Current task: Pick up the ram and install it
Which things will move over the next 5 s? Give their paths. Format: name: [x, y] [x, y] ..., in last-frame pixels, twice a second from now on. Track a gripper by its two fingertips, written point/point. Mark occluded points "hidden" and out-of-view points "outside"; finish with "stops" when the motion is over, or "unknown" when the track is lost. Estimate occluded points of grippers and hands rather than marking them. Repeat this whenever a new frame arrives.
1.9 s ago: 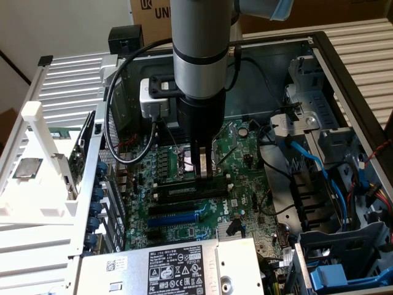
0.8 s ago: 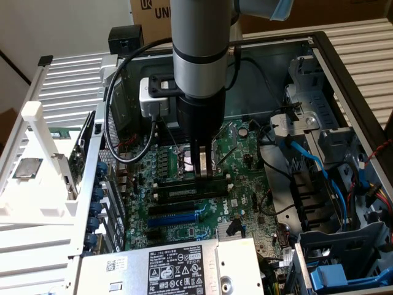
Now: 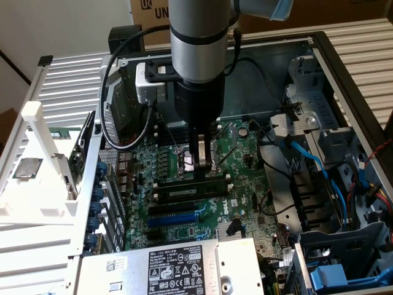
black robot gripper: [200, 182]/[199, 174] [200, 181]/[199, 175] [200, 181]/[199, 176] [199, 180]/[199, 177] [198, 180]/[198, 177] [197, 180]/[197, 177] [196, 181]/[196, 178] [196, 181]/[196, 178] [196, 183]/[196, 180] stops

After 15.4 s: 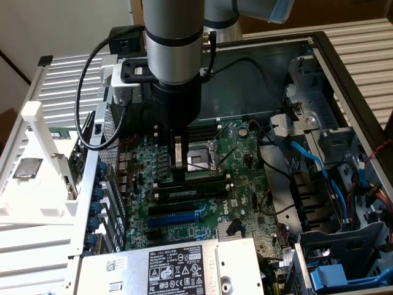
black robot gripper: [179, 181]/[179, 178] [174, 184]/[174, 181] [171, 187]/[171, 184] [172, 188]/[172, 185] [172, 189]/[172, 186] [172, 191]/[172, 188] [176, 186]/[176, 183] [180, 181]/[180, 178] [184, 178]/[184, 175] [188, 176]/[188, 173] [191, 175]/[191, 172]

